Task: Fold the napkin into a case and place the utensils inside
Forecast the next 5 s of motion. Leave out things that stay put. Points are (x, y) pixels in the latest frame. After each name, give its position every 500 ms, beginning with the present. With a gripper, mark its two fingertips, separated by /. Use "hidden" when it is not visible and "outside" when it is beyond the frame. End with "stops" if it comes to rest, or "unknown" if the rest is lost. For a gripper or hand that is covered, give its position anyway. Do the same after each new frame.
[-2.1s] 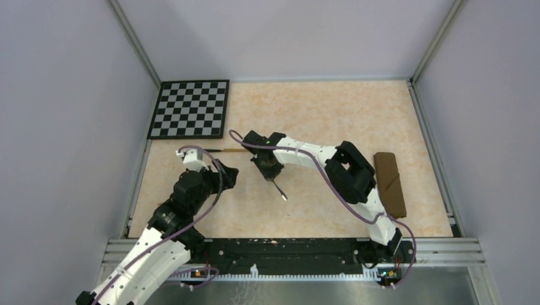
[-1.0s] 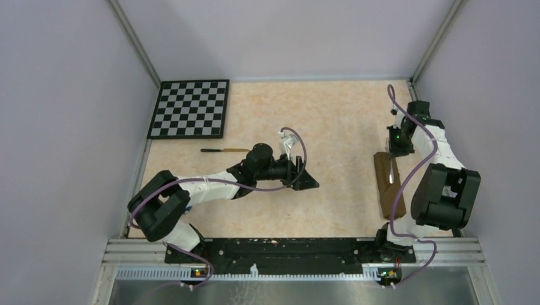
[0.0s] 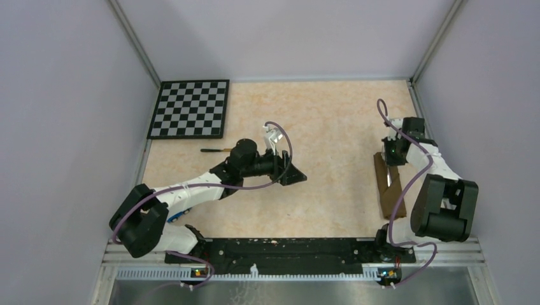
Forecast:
silver fork: (387, 165) (389, 170) (389, 180) (388, 183) (387, 183) (387, 181) (387, 180) (387, 180) (387, 180) (388, 175) (394, 178)
robot's right gripper: (387, 164)/(387, 164) (389, 173)/(390, 173) (385, 172)/(394, 171) (386, 159)/(393, 159) (382, 159)/(387, 159) (381, 158)/(387, 158) (377, 158)/(383, 158) (378, 160)/(385, 160) (379, 162)/(382, 162) (382, 164)/(386, 164) (390, 170)/(394, 170)

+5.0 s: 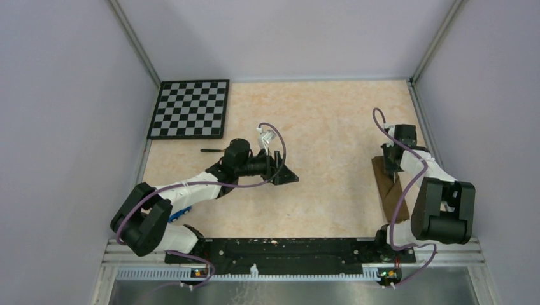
silver fork: (394, 178) (394, 189) hidden hidden hidden hidden (394, 188) hidden hidden hidden hidden
gold knife with dark handle: (225, 150) (225, 150) (225, 150) hidden (225, 150) (225, 150) (227, 162) (230, 175) (243, 182) (264, 190) (285, 197)
robot's left gripper: (290, 174)/(299, 178) (287, 176)/(296, 179) (253, 170)/(270, 173) (224, 147)/(245, 152) (219, 135)/(238, 136) (218, 146)/(237, 146) (218, 165)/(237, 160) (236, 184)/(252, 177) (195, 149)/(217, 143) (172, 144)/(197, 138) (170, 144)/(195, 137)
robot's right gripper: (390, 170)/(394, 170) (377, 162)/(392, 160) (334, 152)/(353, 152) (321, 163)/(336, 161) (325, 177)/(338, 175) (325, 177)/(339, 175) (318, 184)/(332, 185) (300, 190)/(315, 192) (258, 179)/(273, 174) (239, 186)/(248, 180) (288, 201)/(289, 200)

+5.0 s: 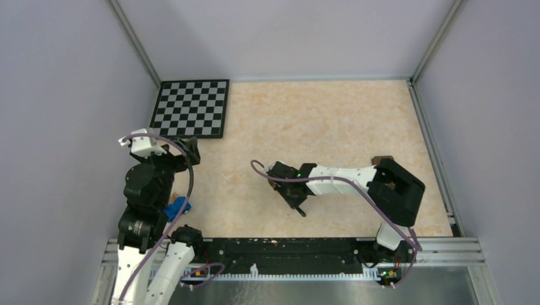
gold knife with dark handle: (287, 198) (294, 204) (294, 204) (334, 171) (369, 144) (376, 153) (376, 162) (377, 167) (379, 172) stops
robot's left gripper: (170, 144)/(195, 137) (170, 144)/(195, 137) (169, 144)/(194, 138) (170, 141)/(196, 135) (209, 127)/(233, 127) (222, 131)/(247, 136) (218, 132)/(245, 136) (217, 133)/(244, 137) (216, 133)/(243, 137) (215, 133)/(242, 136) (212, 132)/(238, 134)
robot's right gripper: (293, 205)/(295, 203) (286, 205)/(295, 196) (295, 206)/(299, 202) (300, 195)/(300, 195) (372, 147)/(372, 147) (379, 156)/(379, 156) (378, 165)/(378, 165) (382, 172)/(382, 172) (384, 179)/(386, 179) (373, 165)/(389, 164) (366, 155)/(377, 152)

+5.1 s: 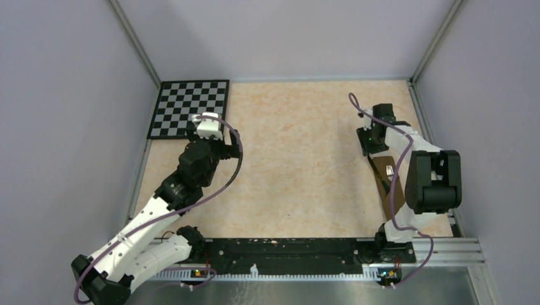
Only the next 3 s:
gold knife with dark handle: (379, 172) (379, 172) (381, 173) (384, 174) (387, 179) (389, 185) (390, 189)
robot's right gripper: (365, 154)/(373, 152) (364, 157)/(369, 155) (368, 156)/(369, 155) (372, 150)/(373, 150) (381, 158)/(382, 158) (380, 167)/(381, 167) (371, 154)/(392, 153)

